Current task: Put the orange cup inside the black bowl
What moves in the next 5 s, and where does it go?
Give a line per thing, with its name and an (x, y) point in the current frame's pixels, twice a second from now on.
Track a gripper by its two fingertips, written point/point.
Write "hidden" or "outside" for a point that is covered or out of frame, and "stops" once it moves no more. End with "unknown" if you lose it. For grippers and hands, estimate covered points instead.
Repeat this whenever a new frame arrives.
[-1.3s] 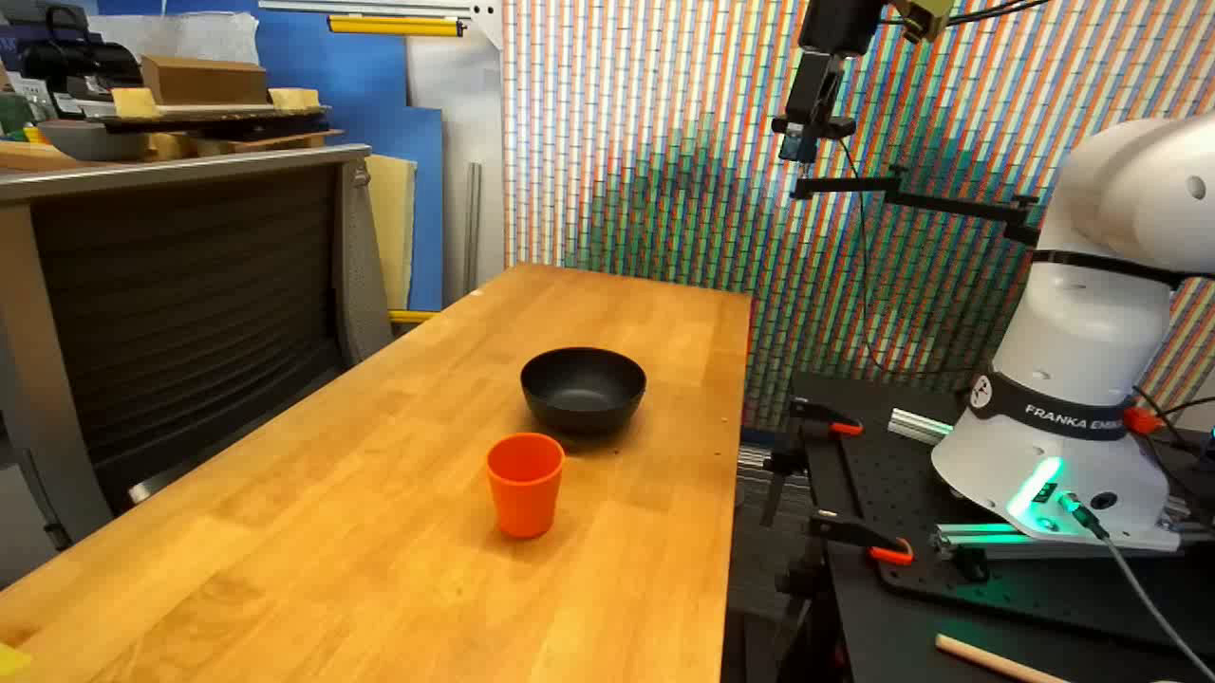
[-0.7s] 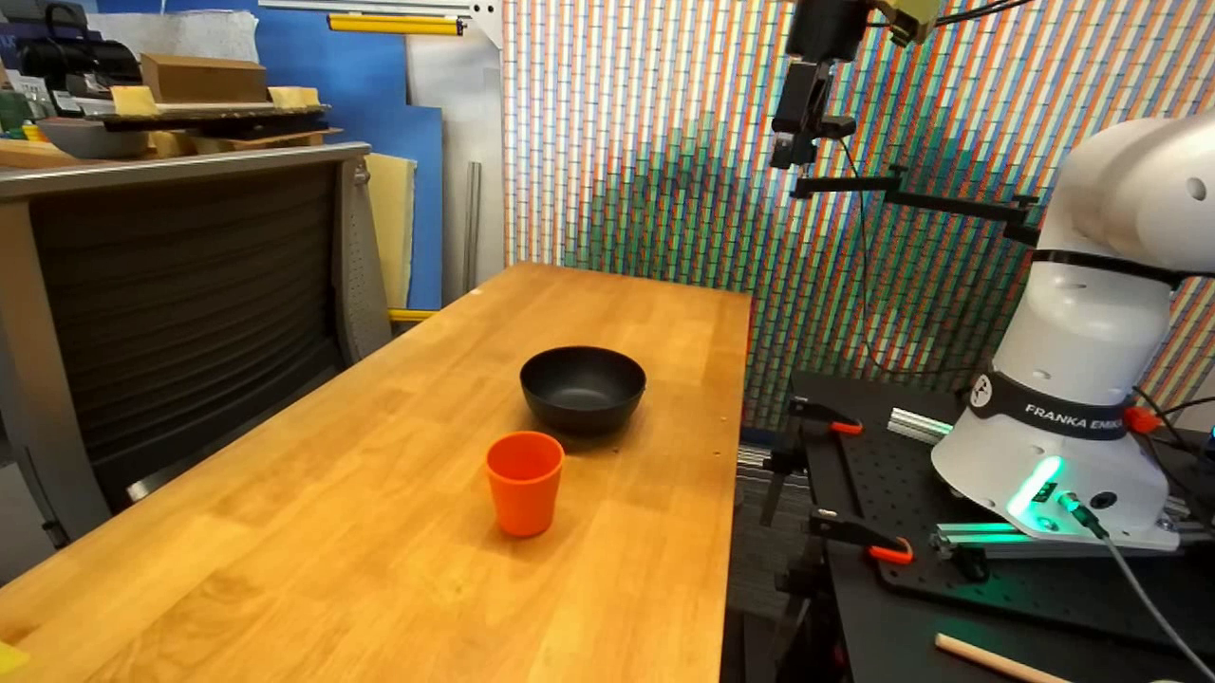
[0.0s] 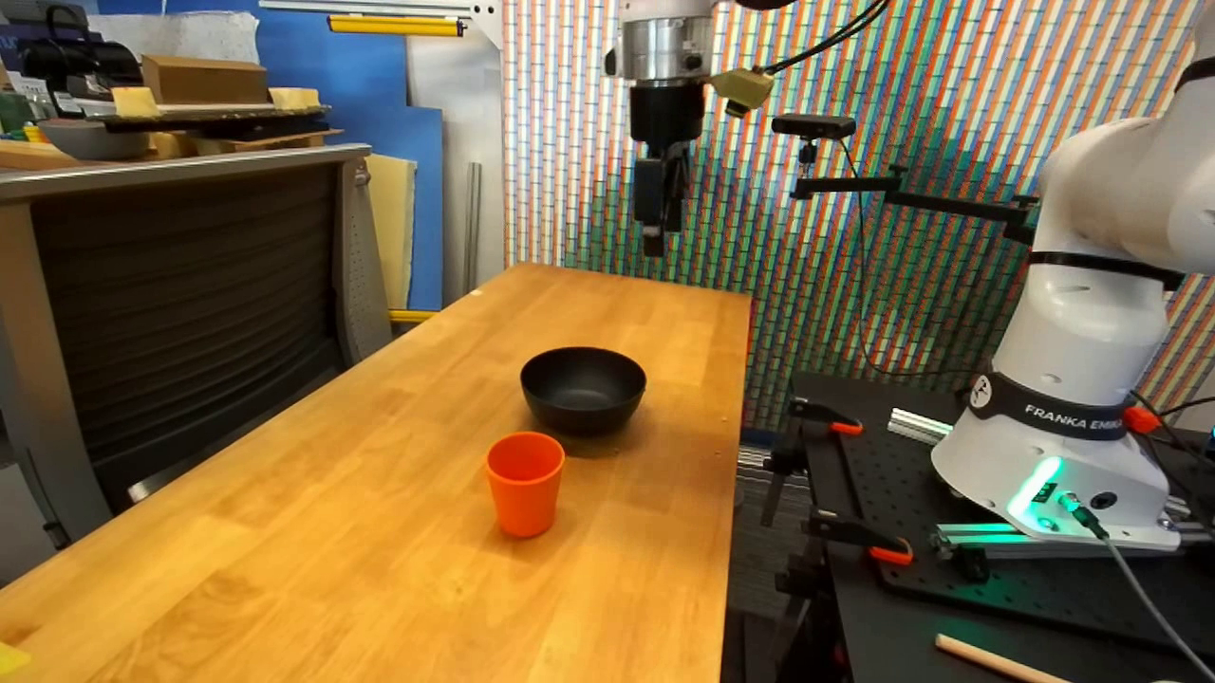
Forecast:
orange cup: (526, 484) (526, 484) (526, 484) (526, 485) (526, 487) (526, 488) (523, 443) (521, 388) (564, 318) (595, 355) (602, 380)
gripper: (673, 230)/(656, 254) (573, 297)/(553, 330) (527, 382)/(507, 423) (519, 395)/(498, 436) (529, 397)/(509, 438) (557, 433)/(546, 462) (552, 445)/(551, 450) (541, 368)/(539, 371) (587, 281)/(584, 282) (621, 338)/(618, 340) (623, 371)/(616, 378)

